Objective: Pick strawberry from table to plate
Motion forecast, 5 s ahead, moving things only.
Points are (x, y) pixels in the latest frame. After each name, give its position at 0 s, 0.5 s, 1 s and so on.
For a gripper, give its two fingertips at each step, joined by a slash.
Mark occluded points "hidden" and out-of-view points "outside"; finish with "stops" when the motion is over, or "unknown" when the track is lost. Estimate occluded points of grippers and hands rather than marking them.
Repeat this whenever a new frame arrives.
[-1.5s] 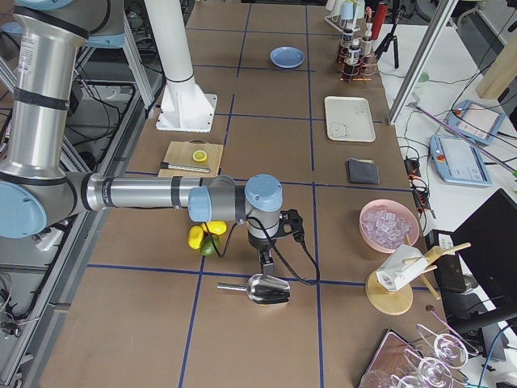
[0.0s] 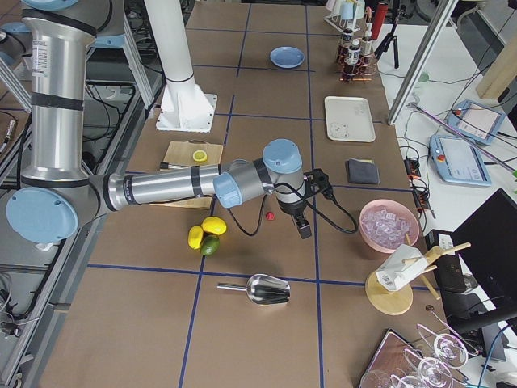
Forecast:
blue plate: (287, 57) (287, 57) (287, 57) (287, 58) (288, 58) (287, 64) (281, 84) (276, 105) (274, 112) stops
robot's left gripper: outside (303, 17)/(296, 22) (294, 42)/(291, 45) (289, 52)/(288, 54) (288, 53)/(288, 53) (294, 53)/(294, 53) (292, 82)/(292, 82) (279, 100)/(279, 100) (278, 101)/(277, 102) (283, 91)/(280, 96) (306, 48)/(300, 55)

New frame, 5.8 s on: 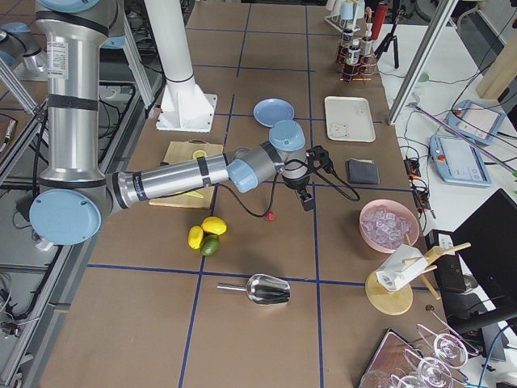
red strawberry: (270, 216) (270, 216) (270, 216) (270, 216) (270, 216) (270, 216) (283, 166) (281, 127) (278, 115) (276, 114) (273, 113)
robot's right gripper: (295, 186)/(307, 207) (286, 170)/(295, 191) (276, 190)/(283, 208) (272, 207)/(280, 225) (270, 208)/(276, 224) (272, 212)/(275, 218) (284, 166)/(286, 172) (283, 118)/(284, 123) (277, 111)/(277, 115) (273, 113)/(273, 117) (274, 113)/(274, 117)

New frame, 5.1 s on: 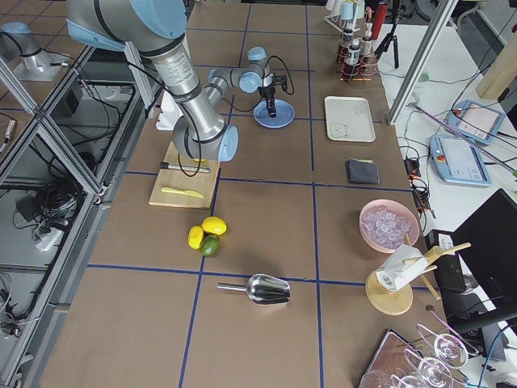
robot's right gripper: (274, 113)/(274, 117) (275, 113)/(275, 117) (275, 113)/(275, 117) (278, 106)/(279, 116) (305, 121)/(311, 134) (327, 171)/(339, 188) (299, 238)/(309, 262) (278, 261)/(283, 289) (277, 257)/(280, 286) (273, 259)/(276, 287) (272, 258)/(275, 287)

